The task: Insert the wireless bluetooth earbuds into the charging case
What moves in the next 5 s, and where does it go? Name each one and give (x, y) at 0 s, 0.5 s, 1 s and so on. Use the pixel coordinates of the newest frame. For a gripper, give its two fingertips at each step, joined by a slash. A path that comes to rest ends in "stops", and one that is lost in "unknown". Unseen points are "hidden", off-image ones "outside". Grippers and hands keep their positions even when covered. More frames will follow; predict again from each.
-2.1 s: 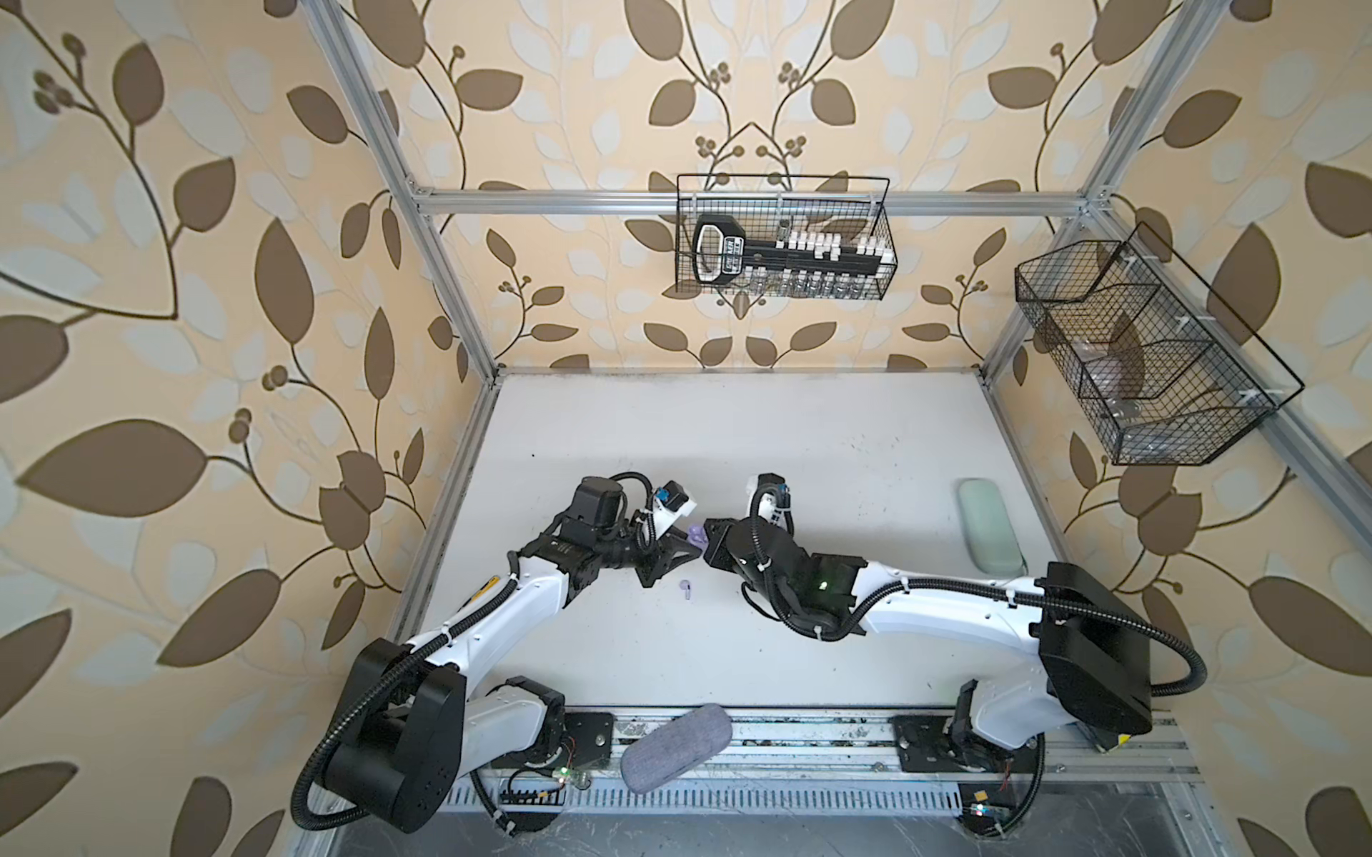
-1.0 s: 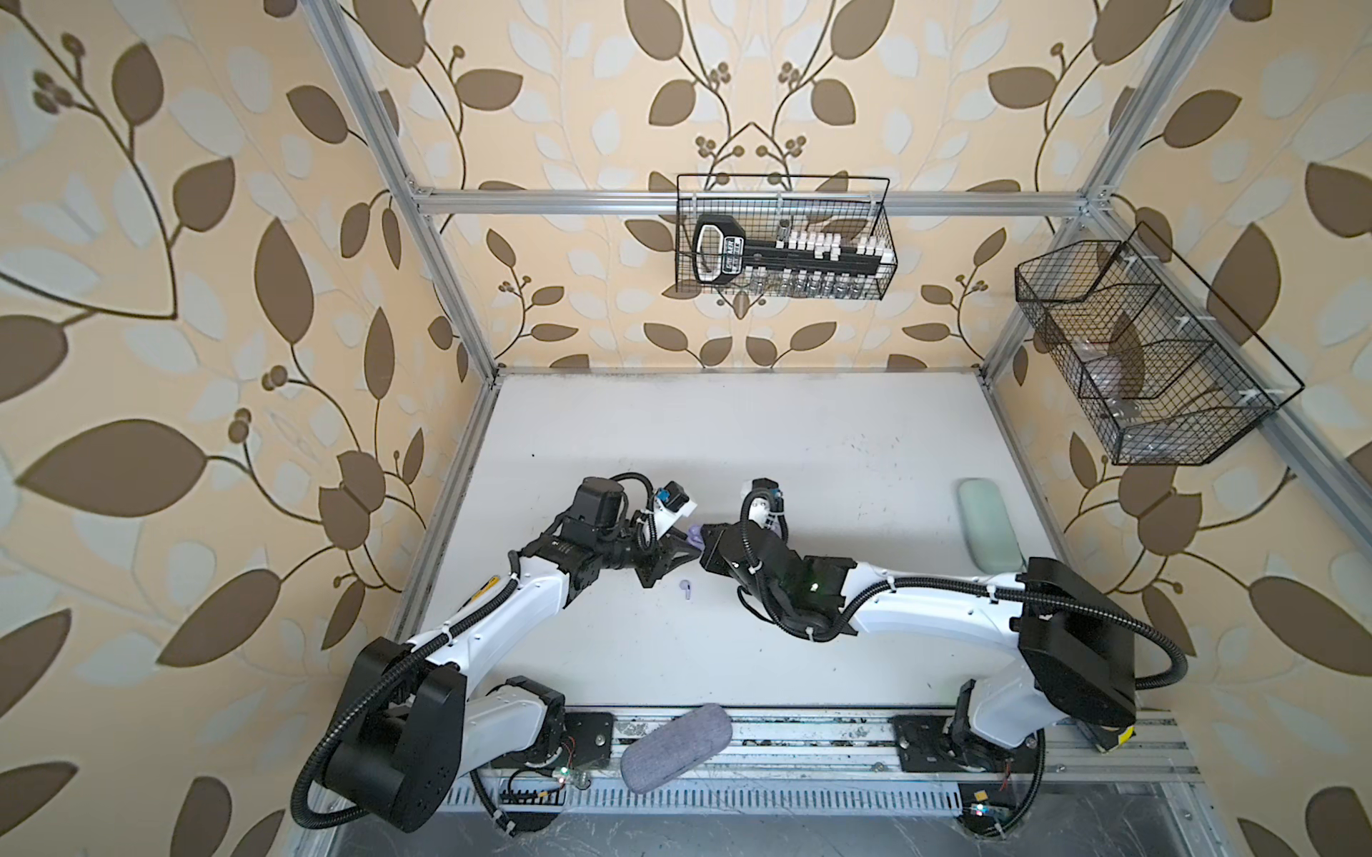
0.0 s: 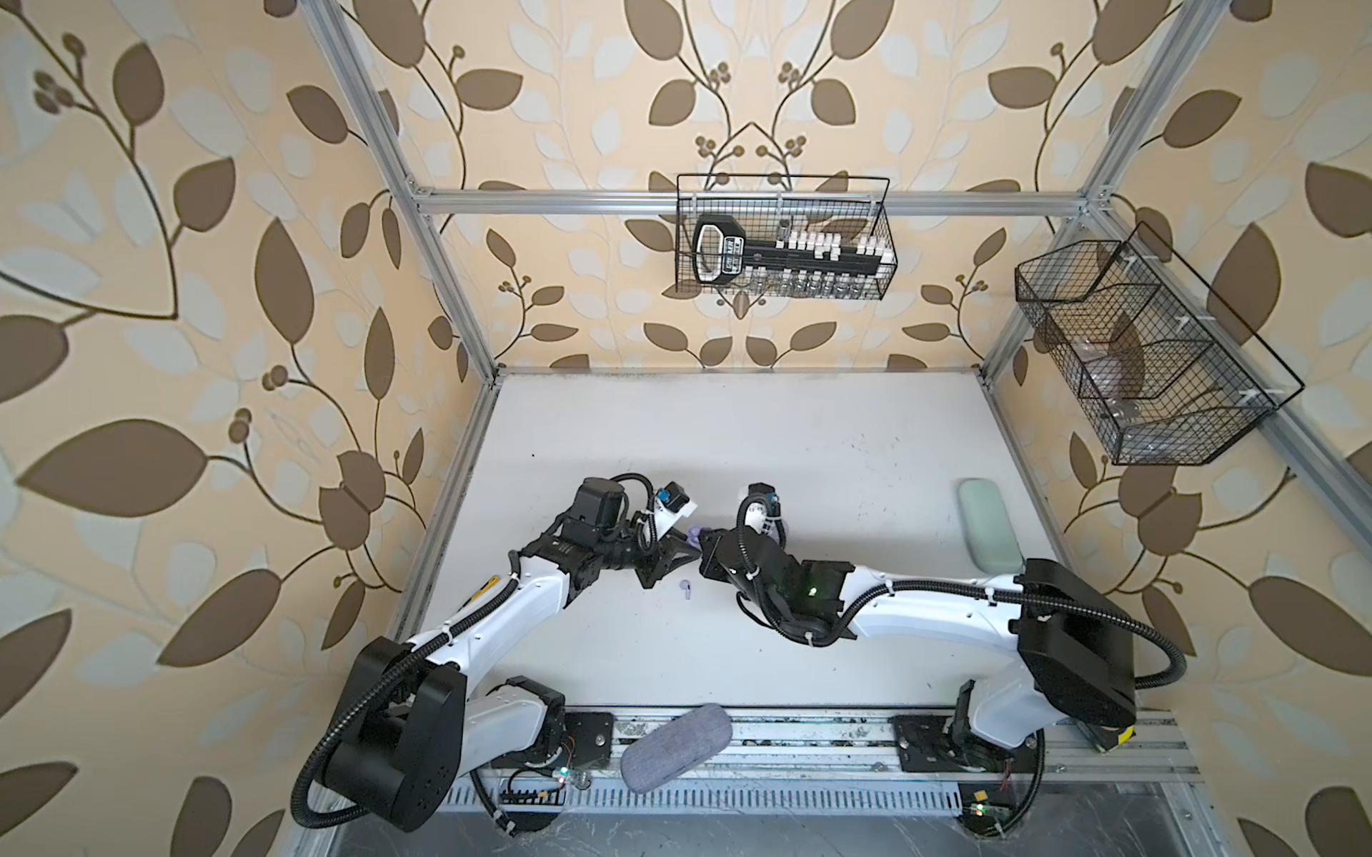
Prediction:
purple charging case: (695, 536) (695, 537) (696, 539) (692, 534) (683, 525) (674, 516) (649, 497) (636, 488) stops
left gripper: (701, 551)/(686, 533) (701, 552)/(686, 534) (701, 554)/(686, 535) (696, 549)/(681, 530) (688, 539)/(672, 522) (681, 529)/(664, 513) (657, 512)/(640, 497) (644, 503)/(627, 491) stops
right gripper: (699, 533)/(703, 527) (701, 535)/(705, 529) (702, 537)/(707, 531) (706, 541)/(711, 534) (710, 546)/(717, 539) (714, 551)/(722, 544) (684, 564)/(698, 558) (667, 576)/(684, 572) (666, 583)/(683, 579) stops

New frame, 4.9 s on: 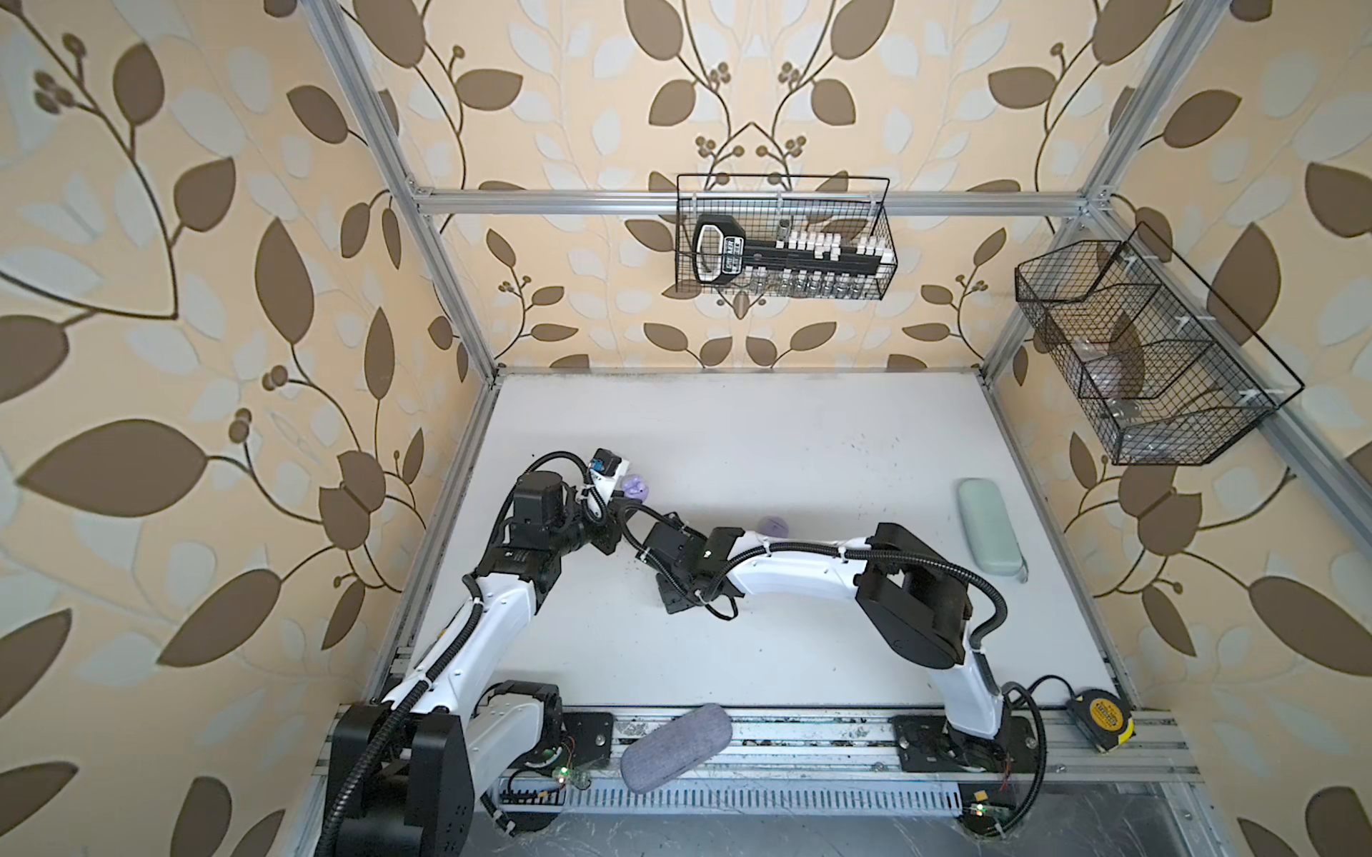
purple charging case: (632, 488) (632, 488) (632, 488) (632, 488) (634, 490) (641, 494) (664, 510) (676, 525) (685, 538) (690, 548) (692, 548)
left gripper: (639, 503)/(624, 491) (639, 503)/(624, 491) (639, 503)/(624, 491) (639, 503)/(624, 491) (641, 505)/(625, 492) (648, 509)/(631, 494) (668, 525)/(653, 509) (680, 540)/(665, 522) (689, 553)/(674, 535) (695, 563)/(680, 544) (695, 563)/(680, 544)
right gripper: (669, 587)/(686, 581) (674, 589)/(690, 582) (678, 589)/(690, 583) (681, 589)/(689, 583) (682, 589)/(688, 583) (680, 586)/(686, 579) (695, 566)/(702, 560) (713, 548)/(719, 543) (729, 532)/(736, 528) (735, 518)/(742, 514) (711, 520)/(718, 514)

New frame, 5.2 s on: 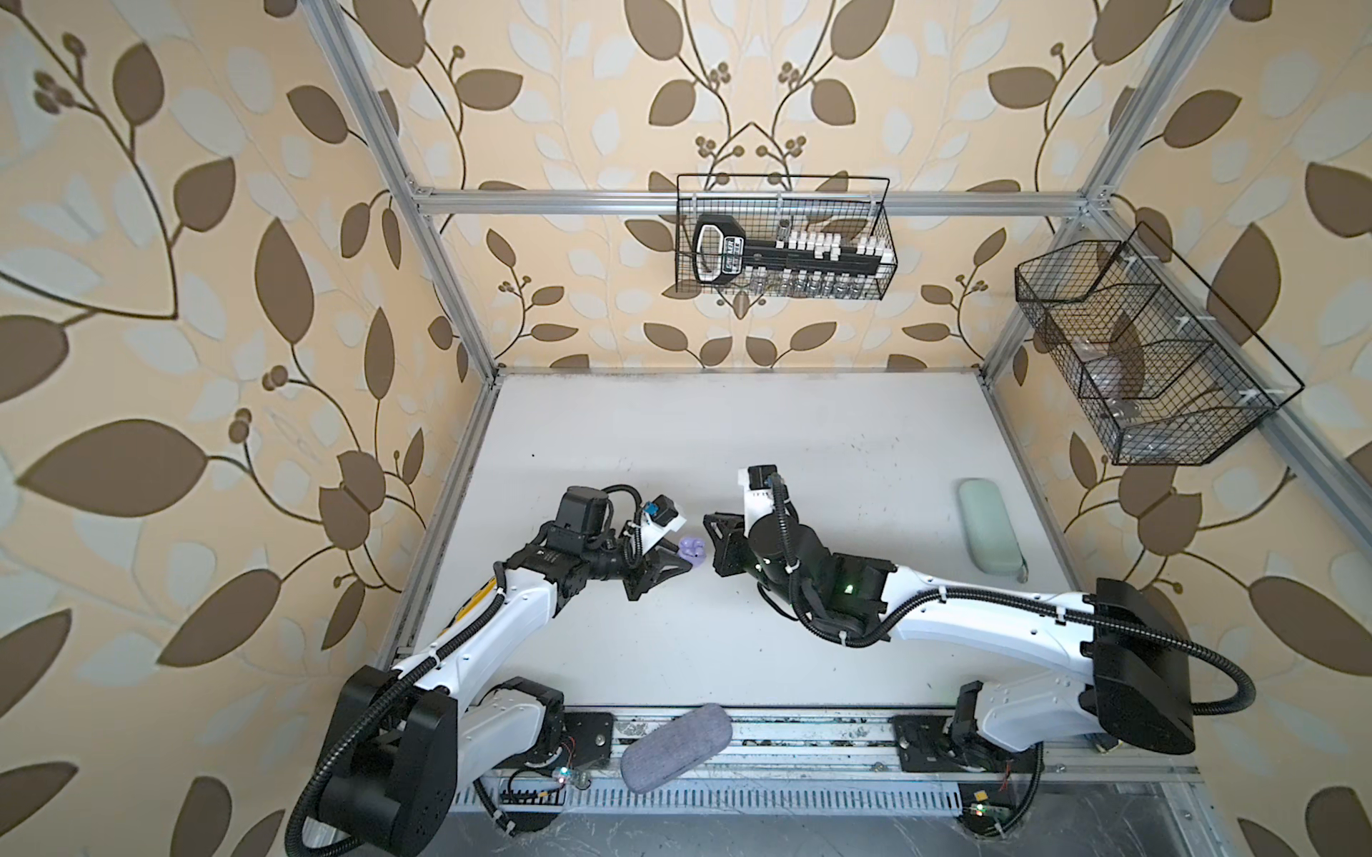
right gripper: (703, 521)/(710, 514) (690, 531)/(695, 525) (686, 536)/(690, 530) (682, 541)/(686, 535) stops

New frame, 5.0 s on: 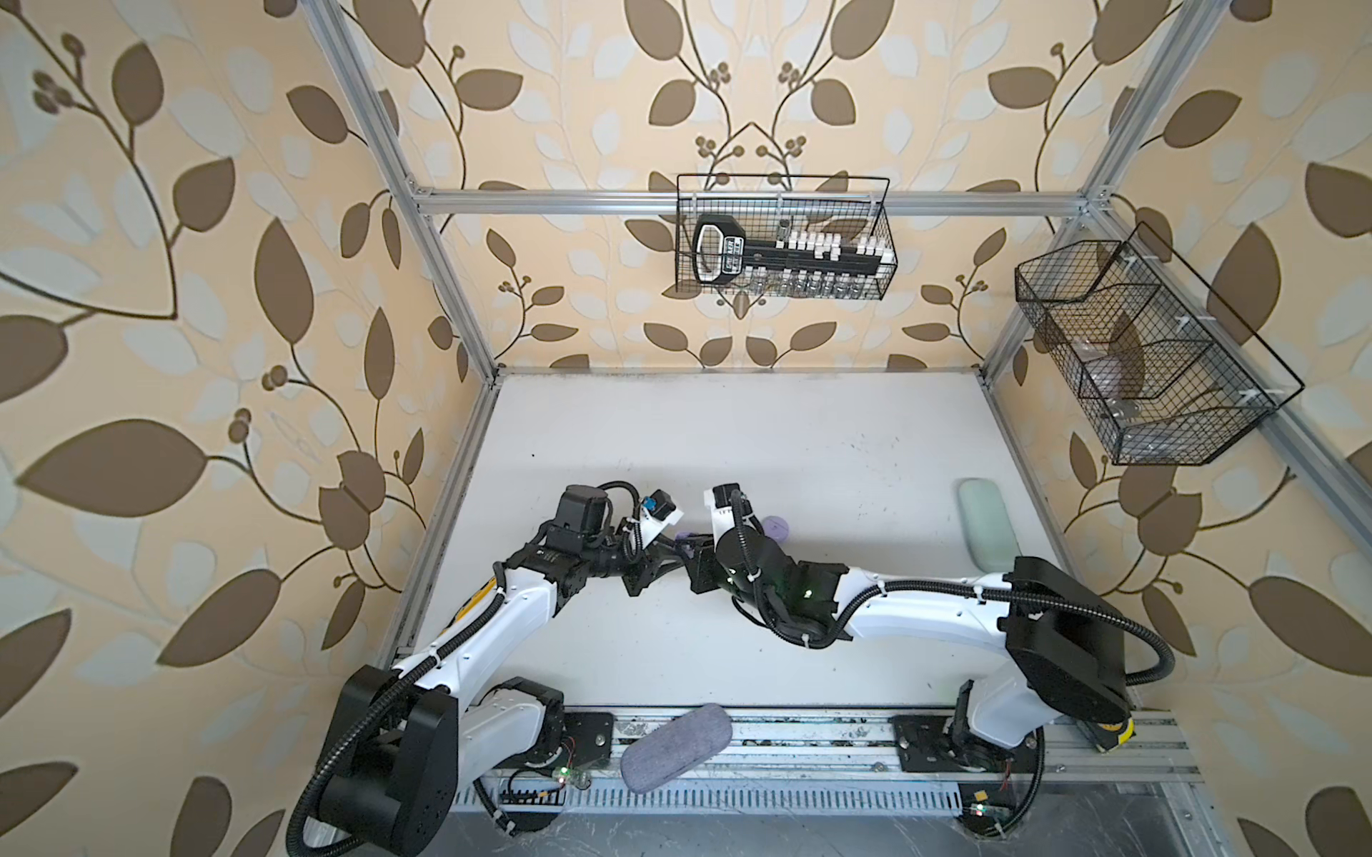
purple charging case: (684, 544) (685, 544) (686, 544) (686, 544) (689, 547) (699, 559) (711, 576) (718, 594) stops
purple earbud: hidden hidden hidden (684, 544) (686, 547) (696, 559) (709, 576) (716, 594) stops
left gripper: (686, 559)/(673, 540) (687, 559)/(674, 540) (688, 559)/(675, 540) (690, 559)/(675, 540) (693, 562)/(678, 542) (701, 573)/(688, 553) (711, 589)/(701, 569) (716, 605)/(709, 586) stops
right gripper: (675, 544)/(680, 538) (675, 543)/(680, 535) (675, 542)/(682, 534) (681, 531)/(687, 524) (692, 523)/(698, 518) (708, 524)/(712, 519) (720, 535)/(722, 529) (710, 554)/(712, 547) (701, 566)/(703, 560) stops

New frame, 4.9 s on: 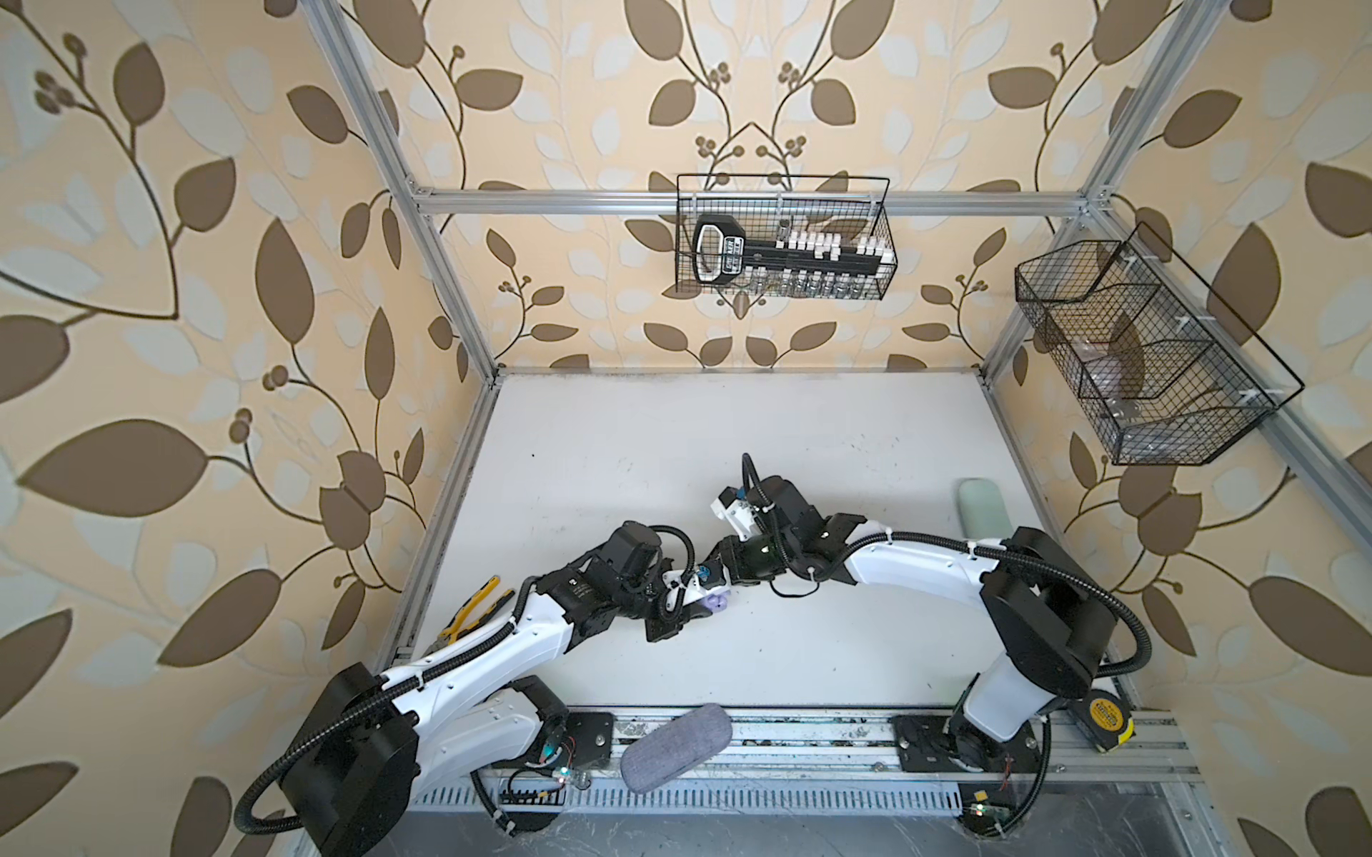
purple charging case: (714, 600) (714, 596) (706, 583) (700, 570) (701, 562) (704, 549) (708, 536) (714, 527) (722, 526) (728, 528) (731, 533)
left gripper: (712, 613)/(705, 591) (712, 607)/(705, 588) (706, 596)/(695, 577) (701, 583)/(689, 563) (702, 574)/(691, 555) (706, 560)/(693, 542) (708, 547)/(697, 530) (714, 537)/(704, 521) (722, 537)/(713, 519) (728, 539)/(720, 522) (731, 543)/(724, 525)
right gripper: (701, 574)/(703, 568) (705, 576)/(707, 570) (706, 579)/(709, 573) (710, 577)/(712, 569) (726, 567)/(729, 558) (753, 559)/(760, 550) (774, 555)/(788, 547) (812, 562)/(833, 556) (830, 573)/(856, 575) (829, 580)/(858, 590) (823, 585)/(853, 596)

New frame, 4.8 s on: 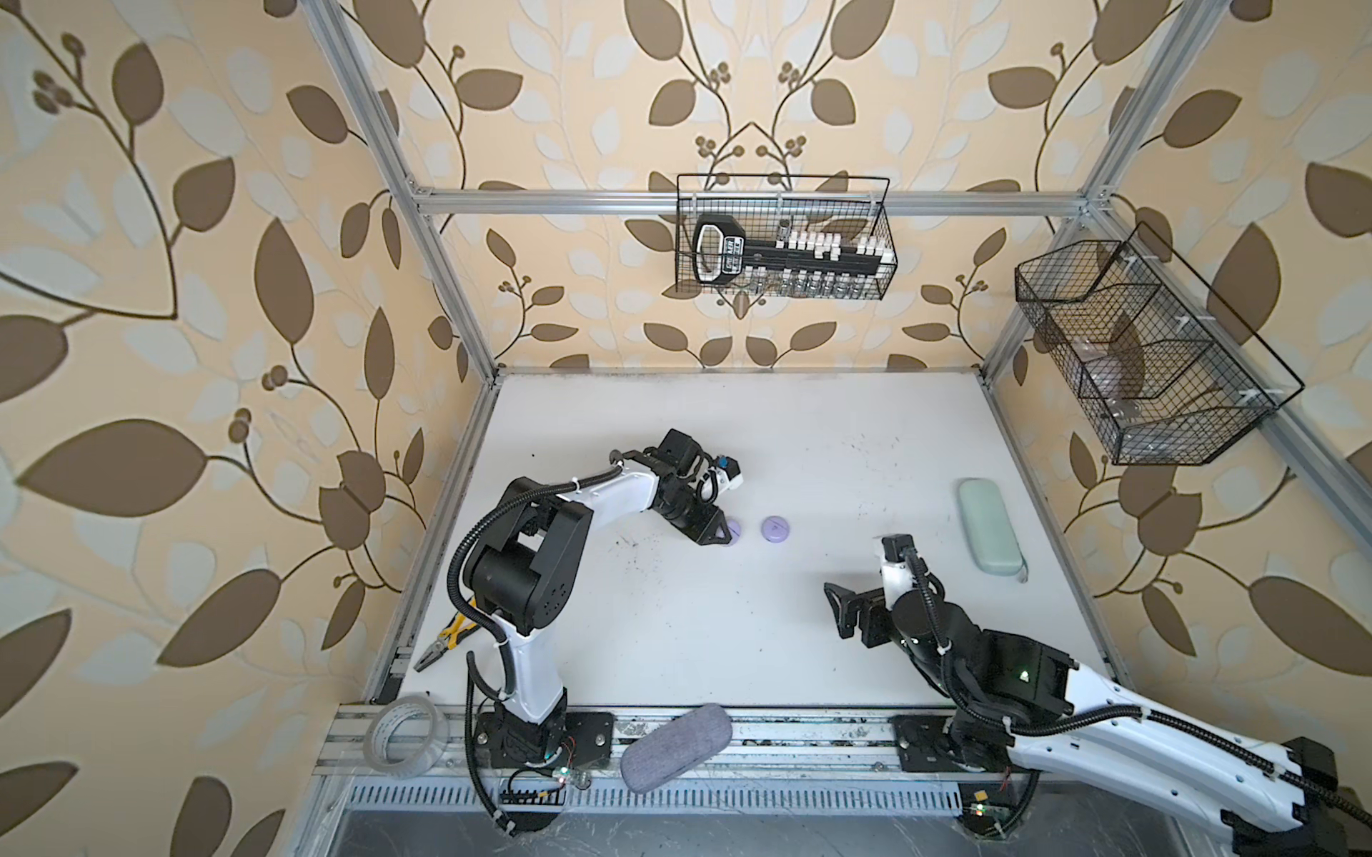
left gripper: (729, 540)/(722, 523) (733, 546)/(727, 527) (733, 547)/(728, 528) (731, 545)/(726, 526) (730, 541)/(722, 522) (722, 534)/(713, 514) (703, 523)/(690, 497) (683, 510)/(664, 484) (664, 497)/(641, 478) (645, 487)/(623, 479) (612, 473)/(592, 470)
right gripper: (823, 585)/(853, 596) (823, 585)/(853, 596) (822, 586)/(852, 597) (821, 587)/(851, 598) (821, 587)/(851, 598) (821, 587)/(851, 597) (824, 582)/(854, 593) (830, 567)/(859, 578) (843, 539)/(870, 548) (861, 512)/(887, 525) (874, 501)/(898, 519)

